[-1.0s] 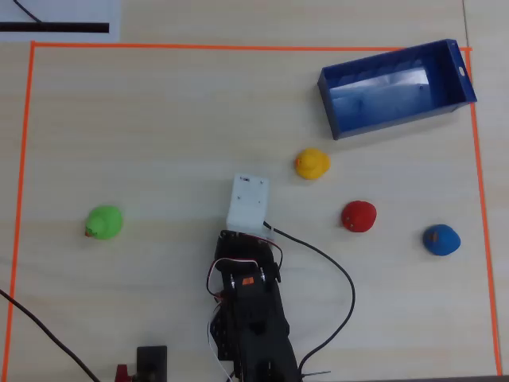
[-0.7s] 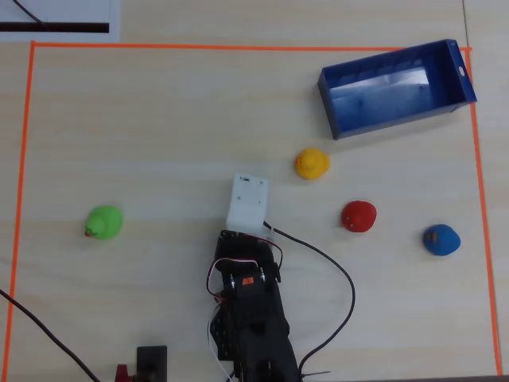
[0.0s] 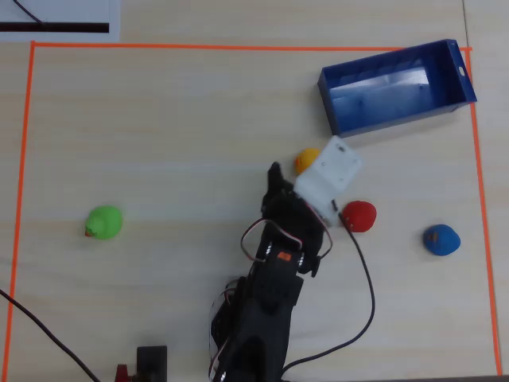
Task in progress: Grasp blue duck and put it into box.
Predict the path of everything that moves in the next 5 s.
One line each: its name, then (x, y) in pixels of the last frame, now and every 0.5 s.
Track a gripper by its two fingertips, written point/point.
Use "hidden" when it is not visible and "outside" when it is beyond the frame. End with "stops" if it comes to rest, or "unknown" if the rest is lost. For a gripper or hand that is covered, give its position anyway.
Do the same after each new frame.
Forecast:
blue duck: (441, 240) hidden hidden hidden (441, 240) (441, 240) (441, 240) hidden hidden (445, 119) (409, 89)
gripper: (308, 184)/(288, 164) (496, 183)/(487, 143) outside (498, 226)/(482, 191) (489, 246)/(473, 212) (473, 250)/(457, 218) (456, 253)/(441, 223) (446, 255)/(434, 231) (443, 249)/(441, 244) (449, 148)/(447, 142) (406, 89)/(403, 85)

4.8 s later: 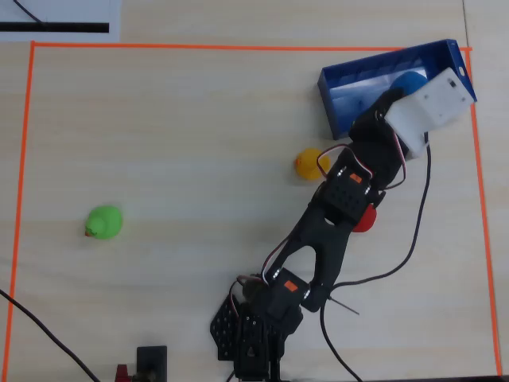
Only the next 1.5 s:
blue duck: (411, 88) (406, 91) (373, 90) (352, 89)
gripper: (407, 98)/(404, 93) (410, 89)/(404, 83) (382, 109)/(375, 100) (269, 200)/(269, 200)

